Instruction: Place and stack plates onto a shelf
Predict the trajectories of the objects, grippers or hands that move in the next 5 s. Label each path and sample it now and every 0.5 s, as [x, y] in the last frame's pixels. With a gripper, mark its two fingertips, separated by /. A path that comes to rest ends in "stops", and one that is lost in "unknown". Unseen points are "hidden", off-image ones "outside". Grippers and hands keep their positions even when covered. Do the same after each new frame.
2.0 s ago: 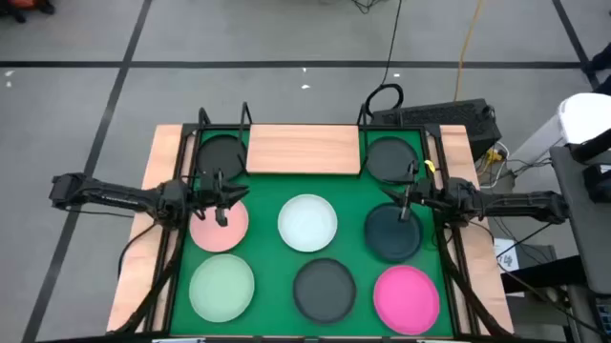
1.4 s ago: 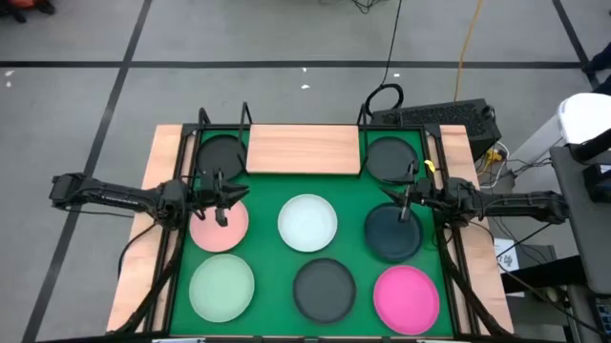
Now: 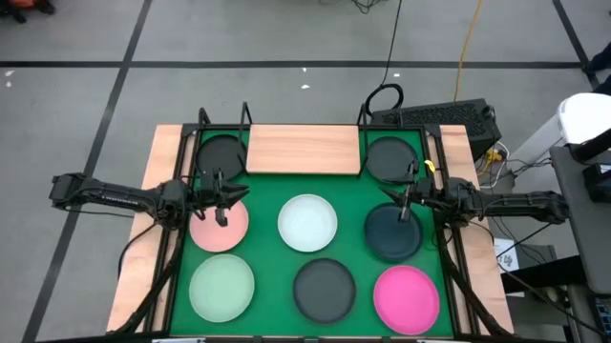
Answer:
robot's right gripper: [380, 189]/[381, 182] [380, 189]/[381, 182] [380, 189]/[381, 182] [380, 189]/[381, 182] [380, 189]/[381, 182] [381, 188]/[382, 181] [381, 186]/[382, 179] [366, 191]/[367, 183] [353, 207]/[353, 199] [341, 219]/[340, 210] [336, 227]/[333, 215]

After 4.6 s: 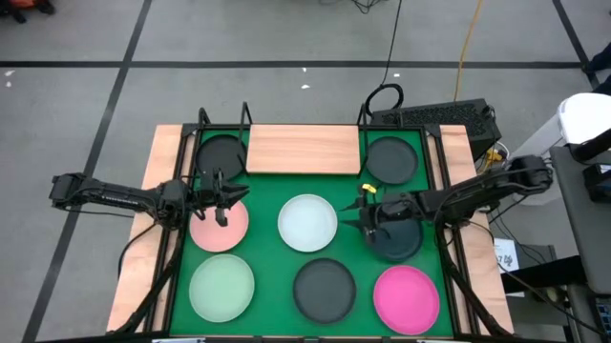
white plate: [307, 223] [307, 223] [307, 223] [308, 214] [311, 198] [314, 176] [320, 148] [328, 137] [332, 140] stops
robot's right gripper: [339, 222]/[337, 213] [336, 229]/[333, 217] [331, 235]/[328, 224] [329, 233]/[327, 229] [324, 229]/[324, 228] [320, 201]/[320, 201] [321, 174]/[321, 174] [324, 159]/[324, 159] [323, 164]/[323, 163] [319, 166]/[320, 162] [317, 195]/[317, 189]

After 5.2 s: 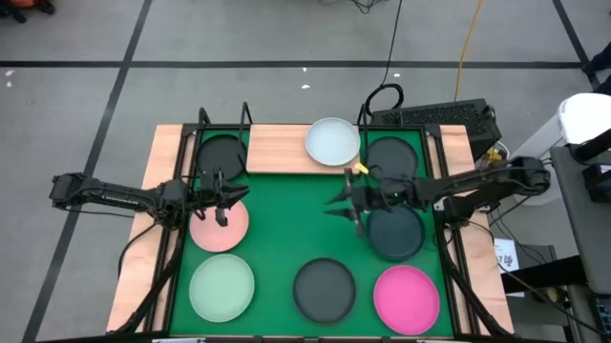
black plate: [221, 158] [221, 158] [221, 158] [221, 158] [221, 158] [221, 158] [222, 158] [217, 149] [207, 136] [198, 122] [279, 105]
robot's left gripper: [249, 188]/[249, 192] [244, 181]/[245, 185] [242, 165]/[244, 169] [239, 174]/[241, 177] [227, 175]/[233, 184] [226, 174]/[233, 184] [223, 172]/[230, 182] [226, 179]/[228, 183] [217, 180]/[217, 180] [218, 141]/[219, 142] [288, 132]/[288, 133]
robot's right gripper: [324, 212]/[323, 206] [330, 225]/[329, 220] [334, 224]/[332, 218] [336, 224]/[334, 218] [337, 227]/[335, 221] [337, 227]/[335, 221] [337, 227]/[335, 221] [337, 227]/[335, 221] [337, 227]/[335, 221] [337, 225]/[336, 219] [364, 201]/[363, 195]

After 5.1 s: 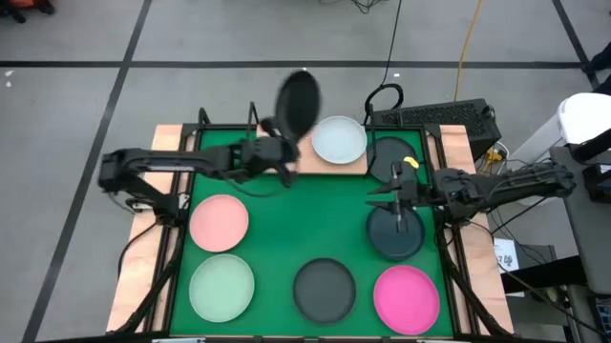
black plate: [298, 104] [335, 122] [337, 132] [339, 143] stops
robot's left gripper: [302, 139]/[302, 140] [327, 149]/[327, 149] [327, 158]/[327, 158] [327, 155]/[327, 159] [325, 155]/[324, 159] [323, 149]/[323, 160] [299, 151]/[302, 165] [276, 182]/[280, 196] [274, 190]/[278, 202] [273, 185]/[278, 196] [273, 185]/[278, 197]
robot's right gripper: [368, 201]/[368, 194] [376, 198]/[375, 192] [376, 198]/[375, 192] [376, 198]/[375, 192] [376, 198]/[375, 192] [375, 199]/[375, 193] [374, 202]/[373, 196] [366, 203]/[366, 197] [370, 208]/[371, 203] [376, 191]/[378, 187] [380, 182]/[382, 178]

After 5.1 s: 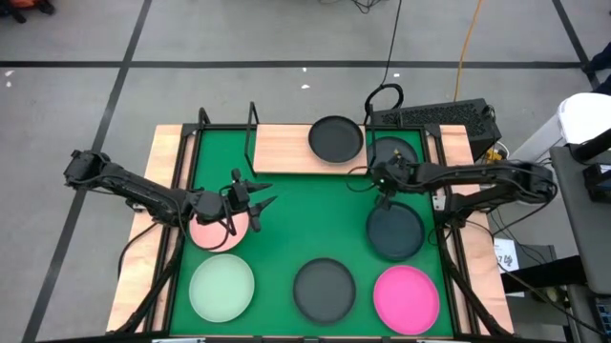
dark gray plate: [391, 160] [393, 159] [390, 156] [387, 120] [347, 122] [337, 129] [338, 135] stops
robot's left gripper: [273, 185]/[278, 197] [273, 186]/[277, 197] [273, 186]/[277, 197] [273, 184]/[277, 196] [273, 183]/[277, 195] [273, 183]/[277, 195] [273, 184]/[278, 195] [273, 184]/[278, 195] [273, 185]/[277, 196] [273, 185]/[277, 196] [278, 205]/[280, 216]
robot's right gripper: [379, 182]/[381, 178] [382, 180]/[383, 180] [384, 172]/[384, 172] [380, 138]/[380, 138] [339, 146]/[339, 146] [328, 153]/[328, 153] [330, 155]/[330, 154] [327, 160]/[328, 156] [338, 176]/[339, 166] [366, 221]/[364, 211] [363, 231]/[360, 221]

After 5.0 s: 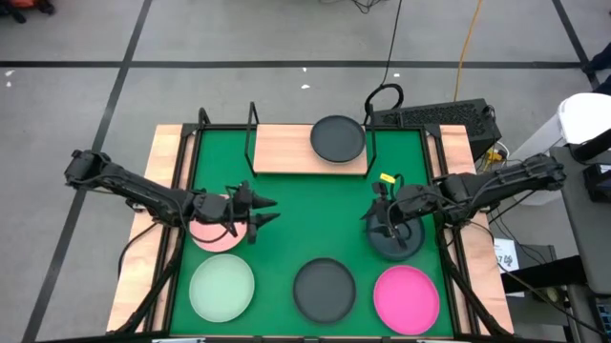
light pink plate: [219, 223] [219, 223] [219, 223] [219, 223] [219, 219] [219, 215] [239, 201] [288, 172] [320, 144] [336, 131] [340, 141]
robot's left gripper: [278, 205]/[280, 216] [248, 216]/[252, 226] [245, 223]/[250, 233] [243, 222]/[249, 230] [235, 226]/[243, 233] [241, 226]/[247, 233] [238, 228]/[239, 229] [286, 200]/[286, 201] [320, 165]/[320, 166] [327, 154]/[327, 155] [329, 152]/[328, 158]
robot's right gripper: [363, 231]/[360, 221] [364, 231]/[361, 221] [367, 232]/[364, 222] [369, 232]/[366, 222] [369, 232]/[366, 222] [370, 232]/[366, 222] [368, 232]/[365, 222] [365, 231]/[361, 221] [388, 212]/[384, 199] stops

